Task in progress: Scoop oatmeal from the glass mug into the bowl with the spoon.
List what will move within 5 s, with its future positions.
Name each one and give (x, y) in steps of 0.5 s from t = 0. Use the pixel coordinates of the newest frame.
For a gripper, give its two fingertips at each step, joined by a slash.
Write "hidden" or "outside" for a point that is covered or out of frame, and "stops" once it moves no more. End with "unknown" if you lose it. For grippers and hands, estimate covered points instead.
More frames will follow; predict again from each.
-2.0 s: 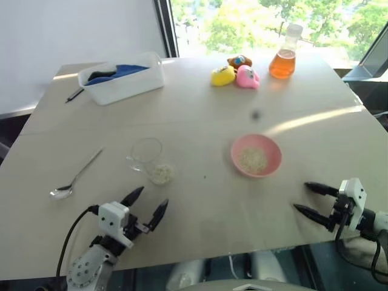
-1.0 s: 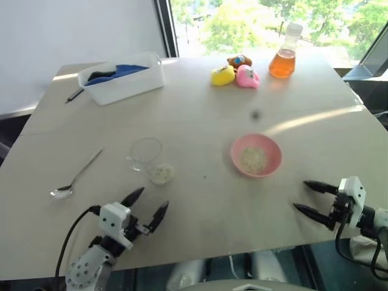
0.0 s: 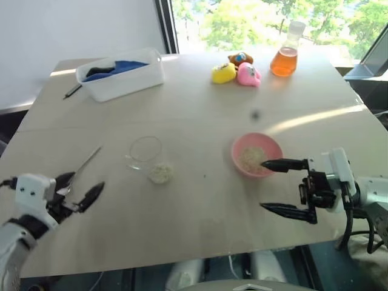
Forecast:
metal spoon: (75, 173) (69, 176) (60, 185) (55, 170) (71, 56) (180, 46) (193, 59) (195, 60) (196, 60) (209, 54) (222, 48)
glass mug: (150, 160) (145, 163) (137, 166) (142, 162) (142, 162) (135, 165) (135, 165) (135, 165) (135, 165) (137, 164) (139, 163)
left gripper: (76, 172)/(104, 182) (67, 168)/(93, 176) (65, 179)/(73, 182) (62, 164)/(65, 165) (75, 53)/(78, 58) (180, 42)/(184, 48) (192, 56)/(195, 61) (193, 57)/(197, 63) (195, 58)/(198, 64) (147, 103)/(157, 109) (100, 149)/(117, 154)
right gripper: (259, 204)/(260, 164) (254, 201)/(257, 162) (254, 199)/(257, 160) (253, 193)/(256, 155) (242, 154)/(252, 121) (199, 41)/(207, 44) (182, 21)/(190, 28) (187, 28)/(192, 33) (198, 28)/(201, 31) (213, 24)/(216, 26) (229, 19)/(231, 22)

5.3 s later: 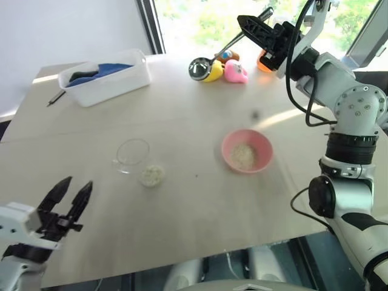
metal spoon: (230, 45) (248, 92) (263, 111) (265, 108) (230, 91) (214, 102) (201, 130) (201, 135) (210, 126) (228, 108) (248, 98)
glass mug: (140, 163) (140, 163) (140, 163) (138, 162) (167, 145) (189, 141) (194, 137) (195, 140) (196, 142) (197, 141) (198, 140)
left gripper: (72, 176)/(92, 181) (98, 163)/(116, 169) (104, 156)/(121, 164) (111, 153)/(119, 159) (147, 133)/(151, 136) (172, 123)/(175, 126) (178, 118)/(180, 121) (182, 118)/(184, 121) (184, 119)/(187, 122) stops
right gripper: (238, 16)/(239, 19) (254, 69)/(255, 71) (268, 90)/(270, 91) (270, 88)/(272, 89) (234, 66)/(236, 67) (212, 83)/(214, 83) (193, 118)/(195, 115) (198, 120)/(200, 119) (213, 108)/(215, 108) (233, 89)/(235, 90) (255, 78)/(257, 79)

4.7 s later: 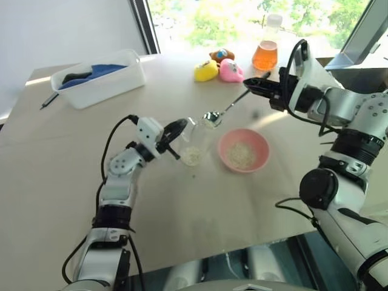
metal spoon: (236, 100) (256, 96) (270, 121) (266, 118) (258, 90) (233, 103) (215, 123) (196, 142) (195, 143) (199, 144) (203, 144)
glass mug: (198, 141) (199, 139) (199, 139) (199, 139) (199, 139) (198, 140) (195, 142) (190, 145) (187, 147) (190, 148) (195, 148)
left gripper: (186, 119)/(188, 122) (187, 118)/(189, 120) (187, 117)/(189, 120) (187, 117)/(189, 120) (186, 117)/(188, 120) (184, 119)/(187, 122) (178, 124)/(181, 126) (170, 131)/(174, 134) (162, 136)/(176, 142) (151, 150)/(176, 161) (138, 178)/(164, 190)
right gripper: (242, 81)/(244, 82) (264, 76)/(266, 78) (275, 104)/(277, 104) (262, 104)/(264, 101) (260, 73)/(262, 74) (235, 84)/(236, 84) (225, 83)/(229, 83) (223, 70)/(230, 69) (224, 66)/(231, 66) (244, 86)/(254, 83) (280, 149)/(292, 137)

